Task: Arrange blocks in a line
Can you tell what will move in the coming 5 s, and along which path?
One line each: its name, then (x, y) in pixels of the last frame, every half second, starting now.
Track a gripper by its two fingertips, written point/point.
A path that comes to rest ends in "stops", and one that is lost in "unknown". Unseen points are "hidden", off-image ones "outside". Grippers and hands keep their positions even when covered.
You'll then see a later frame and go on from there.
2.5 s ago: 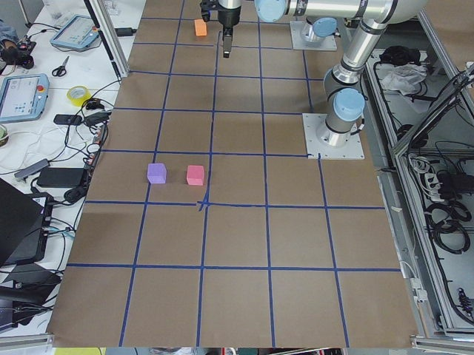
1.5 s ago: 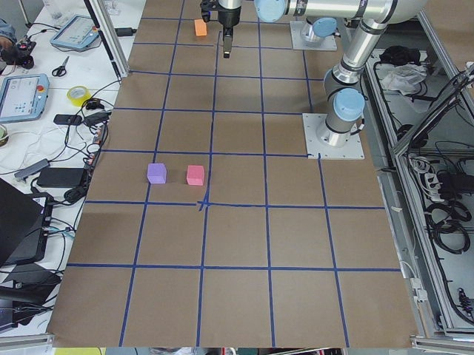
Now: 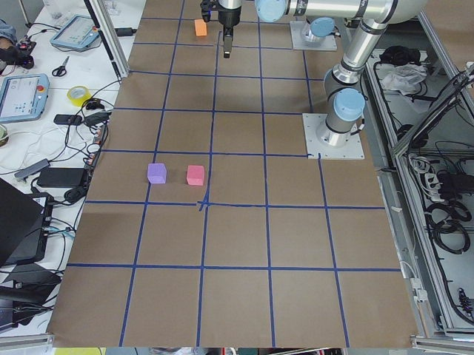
orange block: (201, 27) (201, 27) (201, 27) (201, 27) (200, 27) (197, 38) (193, 51) (191, 65) (192, 80) stops
robot's right gripper: outside (199, 13)/(197, 3) (198, 29)/(196, 19) (198, 32)/(197, 23) (198, 31)/(197, 24) (191, 30)/(191, 24) (186, 47)/(188, 42) (186, 70)/(189, 65) (188, 84)/(191, 79) stops

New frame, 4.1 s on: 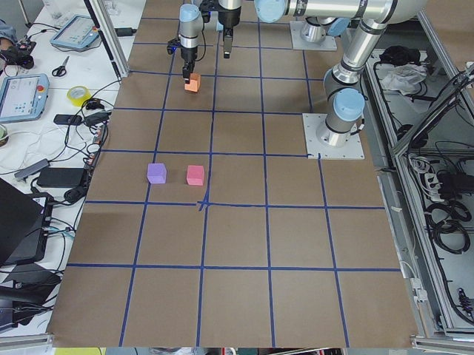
robot's left gripper: (226, 58)/(227, 43) (226, 58)/(227, 43) (226, 58)/(226, 44) (224, 57)/(225, 42) (204, 62)/(206, 46) (179, 75)/(184, 60) (177, 81)/(184, 67) (184, 82)/(193, 69) (184, 84)/(194, 73) (190, 89)/(198, 77) (191, 89)/(196, 81)
robot's right gripper: (188, 84)/(191, 79) (189, 84)/(192, 78) (188, 82)/(192, 75) (187, 61)/(192, 52) (192, 26)/(193, 17) outside outside outside outside stops

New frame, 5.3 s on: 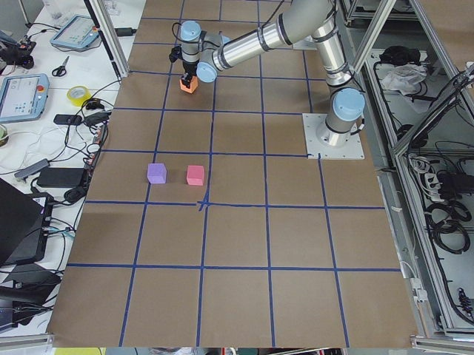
orange block: (189, 84) (181, 109) (174, 134) (171, 152) (173, 163) (173, 168) (172, 168) (172, 170) stops
robot's left gripper: (186, 89)/(192, 82) (175, 104)/(179, 96) (171, 137)/(172, 127) (176, 161)/(177, 150) (177, 172)/(179, 160) (174, 175)/(176, 163) (175, 174)/(176, 162) (174, 175)/(176, 163) (174, 177)/(176, 165) stops

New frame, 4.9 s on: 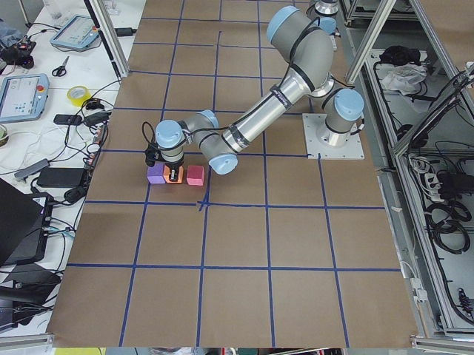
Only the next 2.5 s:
robot's left gripper: (176, 178)/(177, 167) (178, 179)/(179, 166) (177, 181)/(179, 163) (183, 158)/(186, 138) (192, 100)/(196, 83) (213, 58)/(215, 43)

